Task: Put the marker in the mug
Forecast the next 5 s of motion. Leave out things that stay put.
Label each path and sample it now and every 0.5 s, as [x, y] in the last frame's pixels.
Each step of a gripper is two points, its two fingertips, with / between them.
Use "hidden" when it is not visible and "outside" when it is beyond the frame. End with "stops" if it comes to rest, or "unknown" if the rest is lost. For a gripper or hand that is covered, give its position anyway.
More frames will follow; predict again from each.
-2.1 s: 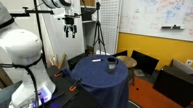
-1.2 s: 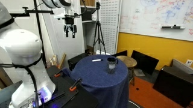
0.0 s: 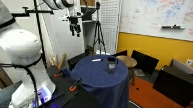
gripper: [79, 37]/[74, 36] [86, 39]/[82, 38] [92, 43]/[89, 42] [97, 46]/[94, 43] [98, 47]/[96, 45] [98, 48]/[96, 45] [98, 50]/[96, 47] [98, 52]/[97, 49] [98, 55]/[98, 52] [98, 58]/[98, 54] [99, 59]/[98, 56]

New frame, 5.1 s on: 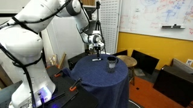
white marker with black cap: [98, 60] [98, 60] [98, 60] [98, 59] [98, 58] [98, 57] [99, 55] [101, 52] [102, 50] [102, 47] [102, 47]
gripper: [99, 59]/[98, 56] [99, 60]/[98, 57] [99, 60]/[98, 58] [99, 60]/[99, 59] [99, 60]/[99, 59] [99, 58]/[99, 57] [100, 55]/[100, 54] [102, 53]/[102, 52] [103, 50]/[104, 50] [103, 47]/[104, 47] [103, 47]/[104, 47]

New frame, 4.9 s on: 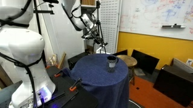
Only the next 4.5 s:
white marker with black cap: [102, 47] [104, 48] [107, 48] [112, 46] [115, 44] [115, 46] [114, 48] [113, 49] hidden hidden
gripper: [103, 47]/[104, 47] [105, 49]/[106, 49] [106, 48]/[108, 48] [111, 46]/[113, 45] [117, 43]/[118, 43] [115, 45]/[116, 45] [114, 48]/[115, 48] [114, 49]/[115, 49] [112, 49]/[116, 49] [111, 49]/[115, 49]

